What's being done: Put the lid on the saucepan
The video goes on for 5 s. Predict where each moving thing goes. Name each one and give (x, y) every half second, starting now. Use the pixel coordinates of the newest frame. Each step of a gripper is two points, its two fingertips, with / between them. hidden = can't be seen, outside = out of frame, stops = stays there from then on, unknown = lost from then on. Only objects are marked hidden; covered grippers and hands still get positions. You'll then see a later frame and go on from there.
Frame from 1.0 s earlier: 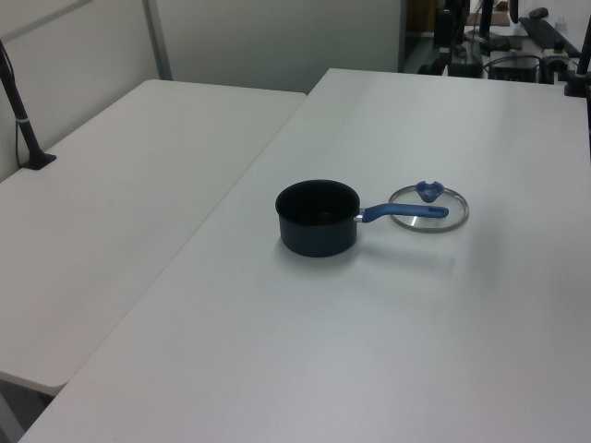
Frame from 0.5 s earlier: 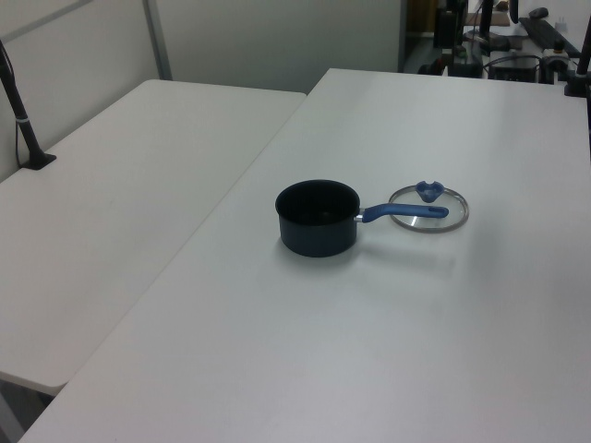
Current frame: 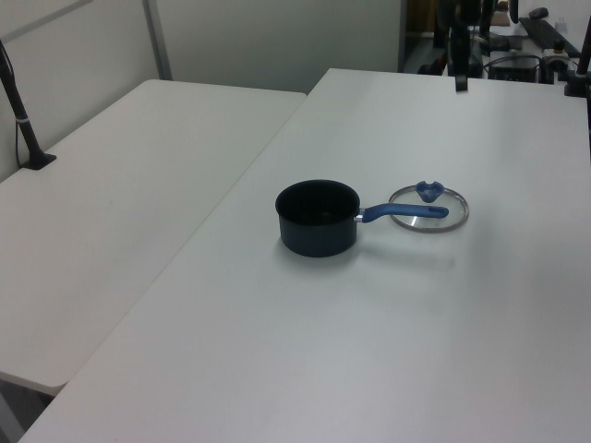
glass lid with blue knob: (428, 207) (428, 207) (428, 207) (428, 207) (423, 192) (372, 146) (321, 178) (320, 194) (317, 202) stops
gripper: (462, 72)/(461, 92) (448, 154)/(451, 176) (434, 176)/(436, 199) (429, 185)/(430, 204) (425, 178)/(425, 192) (376, 123)/(370, 135) (328, 160)/(319, 173) (326, 176)/(317, 190) (324, 171)/(309, 192) (363, 128)/(347, 148) (437, 62)/(426, 81)

